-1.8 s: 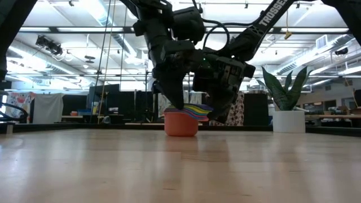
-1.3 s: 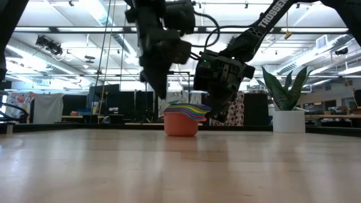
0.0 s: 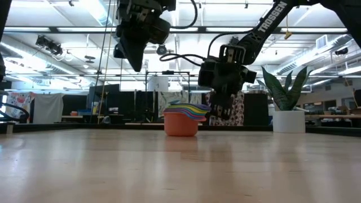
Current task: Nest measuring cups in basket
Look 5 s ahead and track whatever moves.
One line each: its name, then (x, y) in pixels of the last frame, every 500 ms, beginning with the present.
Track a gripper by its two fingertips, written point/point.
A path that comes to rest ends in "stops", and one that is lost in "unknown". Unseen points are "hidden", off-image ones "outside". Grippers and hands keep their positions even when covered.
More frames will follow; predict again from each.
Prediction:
robot's left gripper: (137, 71)/(138, 71) (146, 41)/(146, 41) (144, 32)/(144, 31) (140, 59)/(145, 51) (154, 94)/(165, 80) (177, 114)/(187, 99) (178, 113)/(187, 99) (175, 116)/(186, 102) (176, 116)/(189, 98) (182, 119)/(193, 100) (193, 123)/(204, 104)
robot's right gripper: (211, 86)/(209, 102) (219, 54)/(216, 69) (220, 52)/(217, 66) (219, 50)/(216, 64) (219, 49)/(215, 63) (218, 49)/(215, 63) (218, 49)/(214, 62) (218, 49)/(214, 63) (218, 49)/(214, 63) (217, 49)/(213, 63) (213, 55)/(209, 69)

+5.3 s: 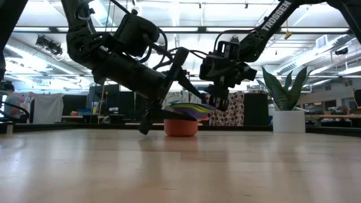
stack of colorful measuring cups: (184, 119) (184, 119) (184, 119) (183, 119) (183, 119) (182, 118) (178, 117) (177, 115) (182, 112) (188, 105) (188, 89)
robot's left gripper: (198, 120)/(208, 101) (197, 121)/(207, 102) (197, 121)/(207, 102) (197, 122)/(207, 102) (195, 124)/(205, 106) (193, 124)/(203, 108) (192, 124)/(196, 118) (194, 121)/(198, 115) (199, 115)/(203, 108) (206, 103)/(209, 95) (211, 84)/(213, 76)
robot's right gripper: (205, 78)/(203, 91) (207, 98)/(207, 107) (207, 106)/(206, 114) (202, 100)/(199, 109) (202, 102)/(201, 110) (203, 101)/(202, 109) (203, 101)/(202, 109) (203, 100)/(202, 109) (206, 108)/(205, 115) (219, 120)/(219, 126) (233, 124)/(233, 129)

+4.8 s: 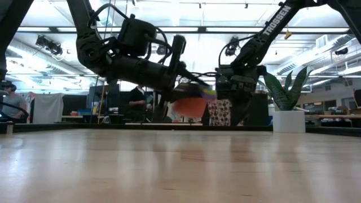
stack of colorful measuring cups: (191, 100) (184, 73) (158, 35) (108, 21) (74, 11) (78, 5) (76, 0) hidden hidden hidden hidden
robot's left gripper: (208, 96)/(211, 88) (206, 70)/(208, 62) (170, 25)/(171, 16) (116, 17)/(118, 9) outside outside outside outside outside outside outside
robot's right gripper: (231, 124)/(231, 129) (233, 120)/(234, 126) (232, 117)/(232, 124) (229, 111)/(230, 118) (208, 75)/(208, 82) (207, 28)/(206, 36) (218, 1)/(216, 10) outside/(205, 5) outside/(190, 4) outside outside

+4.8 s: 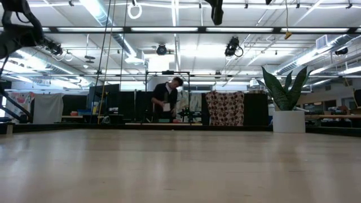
stack of colorful measuring cups: hidden hidden (21, 0) (26, 0) (31, 0) hidden hidden hidden hidden hidden hidden

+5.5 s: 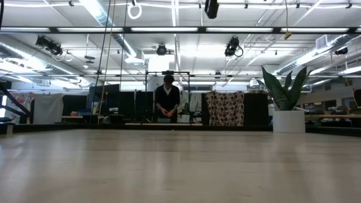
stack of colorful measuring cups: hidden hidden hidden hidden hidden hidden hidden hidden hidden (7, 3) (17, 6)

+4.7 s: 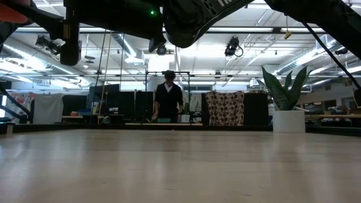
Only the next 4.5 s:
stack of colorful measuring cups: (7, 3) (24, 8) (32, 6) (31, 2) (30, 1) (30, 1) (32, 0) (45, 0) hidden hidden

